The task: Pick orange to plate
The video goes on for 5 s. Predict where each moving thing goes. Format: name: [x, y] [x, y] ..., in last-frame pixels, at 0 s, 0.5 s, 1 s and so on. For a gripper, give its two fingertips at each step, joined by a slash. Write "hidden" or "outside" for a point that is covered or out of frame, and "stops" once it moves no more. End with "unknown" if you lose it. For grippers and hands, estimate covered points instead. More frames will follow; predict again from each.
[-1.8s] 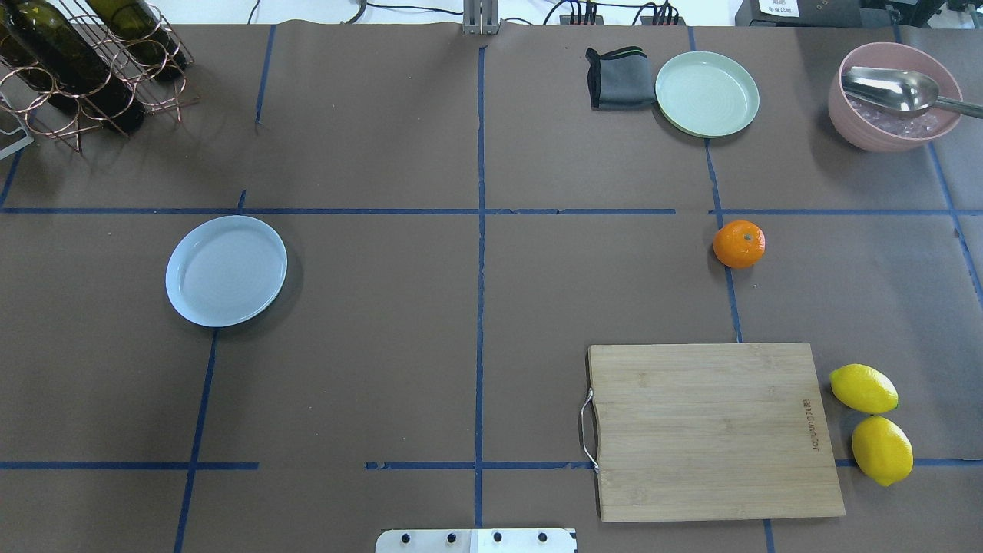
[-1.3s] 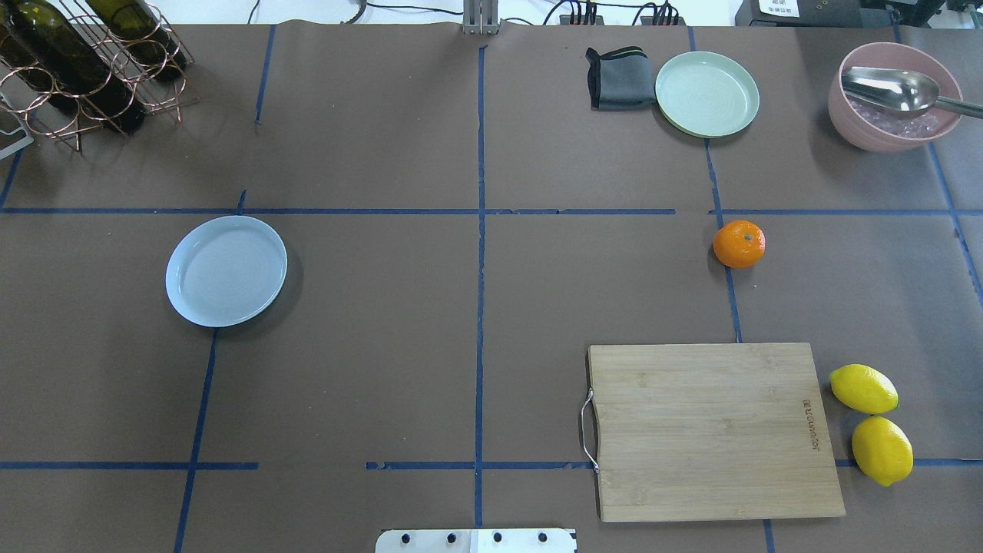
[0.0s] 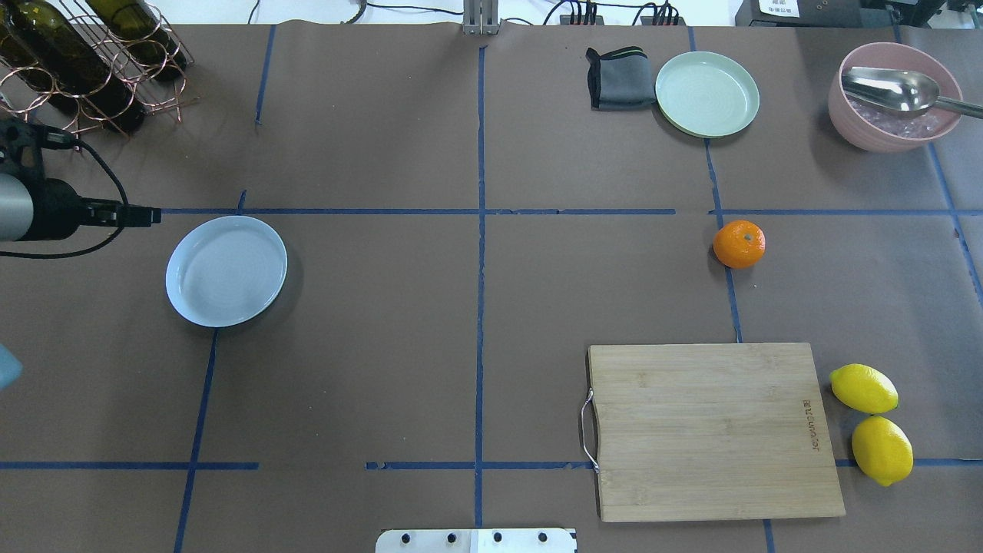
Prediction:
light blue plate: [226, 270] [226, 270] [226, 270] [264, 268] [343, 263] [423, 258] [476, 261] [485, 272] stops
robot's left gripper: [117, 211]/[163, 218] [154, 245]/[186, 248] [169, 264]/[196, 268] [187, 267]/[188, 267] [239, 244]/[240, 244] [363, 230]/[364, 230] [427, 268]/[428, 268] [422, 269]/[435, 268] [277, 190]/[330, 205] outside/[33, 157] outside
robot's right gripper: outside outside outside outside outside outside outside outside outside outside [891, 168]/[944, 155]

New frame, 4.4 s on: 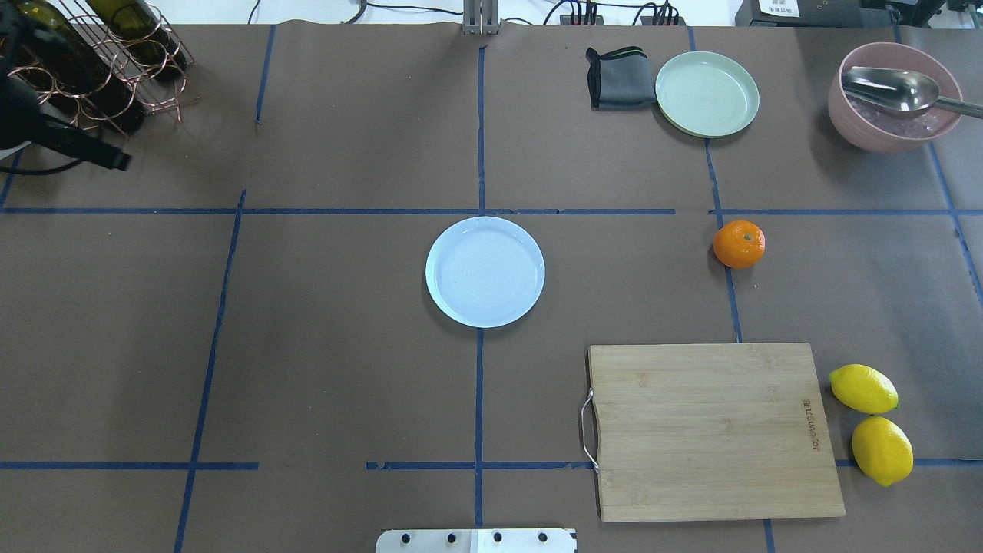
orange: [739, 244] [739, 244] [739, 244] [739, 244] [739, 244] [738, 244] [706, 240] [631, 236] [554, 249] [479, 263] [484, 264]
robot's left gripper: [69, 139]/[123, 162] outside outside stops
robot's right gripper: outside [921, 164]/[974, 151] [819, 200]/[873, 188] [737, 228]/[791, 217] [717, 245]/[770, 233] [705, 249]/[756, 236] [696, 242]/[738, 232] [576, 228]/[621, 224] [459, 237]/[504, 238] [461, 258]/[504, 258] [460, 259]/[510, 259]

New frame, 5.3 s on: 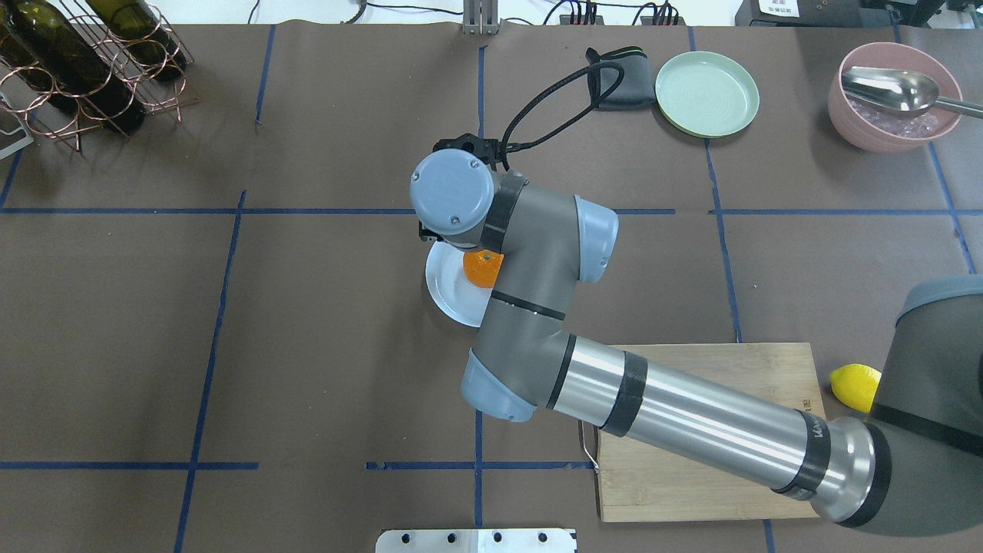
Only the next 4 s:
robot's right gripper: [452, 238]/[508, 238] [560, 163]/[622, 153] [826, 124]/[886, 99] outside outside outside stops

